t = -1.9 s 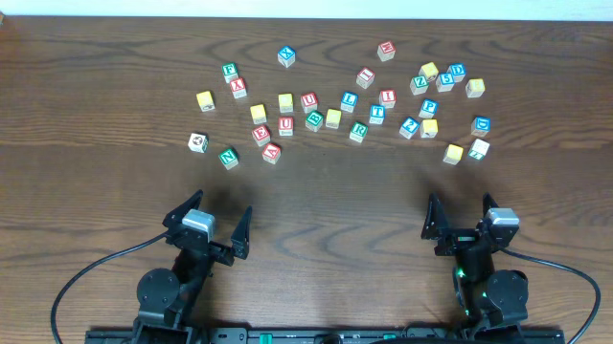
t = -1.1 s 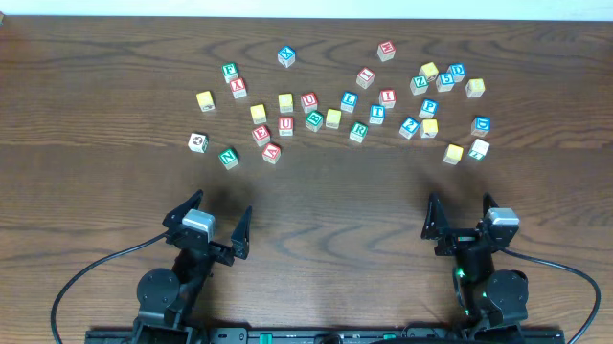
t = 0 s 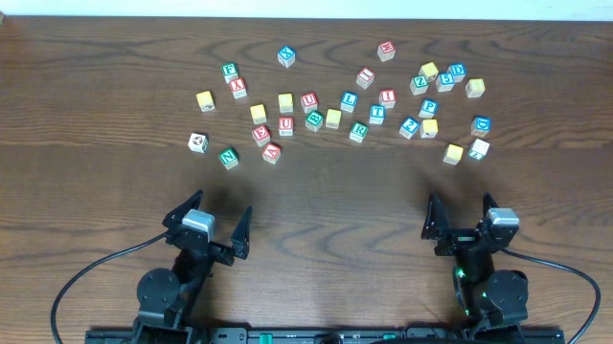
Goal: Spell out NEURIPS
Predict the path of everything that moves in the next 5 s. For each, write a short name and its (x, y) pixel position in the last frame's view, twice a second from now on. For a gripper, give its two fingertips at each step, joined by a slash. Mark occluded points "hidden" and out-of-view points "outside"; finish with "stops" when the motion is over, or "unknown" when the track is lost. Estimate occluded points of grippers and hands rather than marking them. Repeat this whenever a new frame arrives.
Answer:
left gripper: (201, 190)/(250, 206) (201, 190)/(250, 206) (191, 169)/(249, 185) (182, 152)/(247, 164) (181, 148)/(242, 146) (180, 143)/(237, 129) (180, 141)/(233, 116) (184, 149)/(235, 125) (187, 157)/(237, 133) (193, 161)/(241, 138) (199, 162)/(248, 139)

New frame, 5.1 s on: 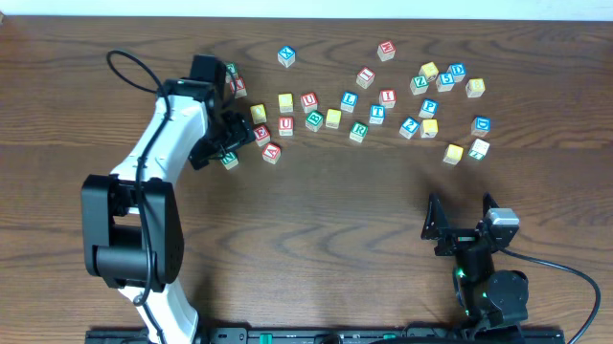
left gripper: (200, 162)/(249, 140) (203, 169)/(251, 143) (205, 170)/(252, 144) (207, 174)/(253, 149) (215, 167)/(245, 152) (218, 163)/(239, 154) (216, 158)/(238, 150) (212, 174)/(235, 168) (243, 181)/(266, 179) (246, 189)/(267, 187) (248, 189)/(269, 188)

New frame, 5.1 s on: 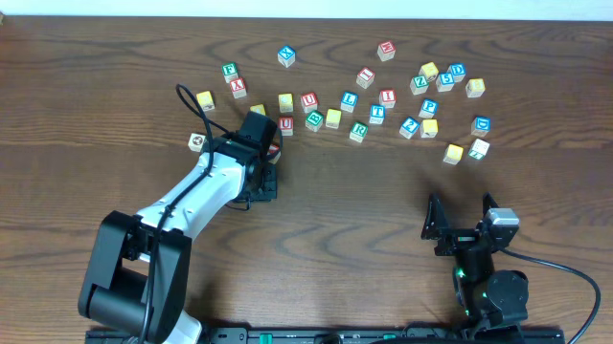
left gripper: (248, 189)/(269, 188) (254, 190)/(275, 190) (252, 189)/(281, 190) (251, 189)/(281, 191) (251, 176)/(283, 173) (251, 162)/(285, 154) (248, 149)/(284, 136) (244, 139)/(284, 121) (243, 140)/(287, 121) (242, 143)/(284, 123) (242, 142)/(280, 124)

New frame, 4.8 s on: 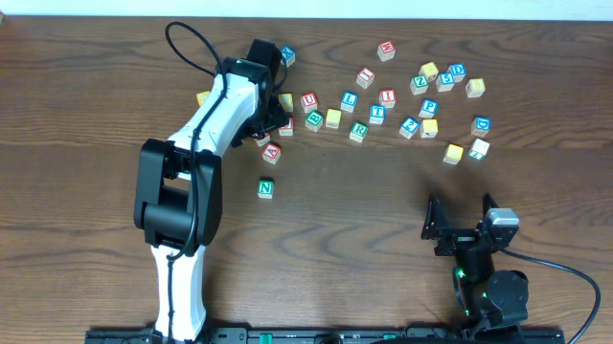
left gripper: (240, 142)/(282, 122) (244, 142)/(277, 126) (248, 142)/(272, 130) (246, 123)/(268, 115) (256, 140)/(279, 137) (275, 178)/(298, 180) (281, 193)/(303, 196) (278, 195)/(299, 198) stops

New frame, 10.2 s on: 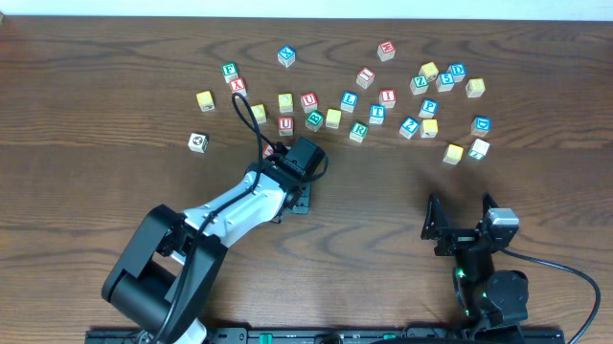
left gripper: (271, 196)/(303, 200) (269, 194)/(301, 199) (266, 193)/(300, 198) (269, 160)/(303, 163) (270, 120)/(304, 123) (277, 121)/(309, 124) (281, 121)/(312, 125) (279, 121)/(310, 124) (276, 121)/(306, 123) stops

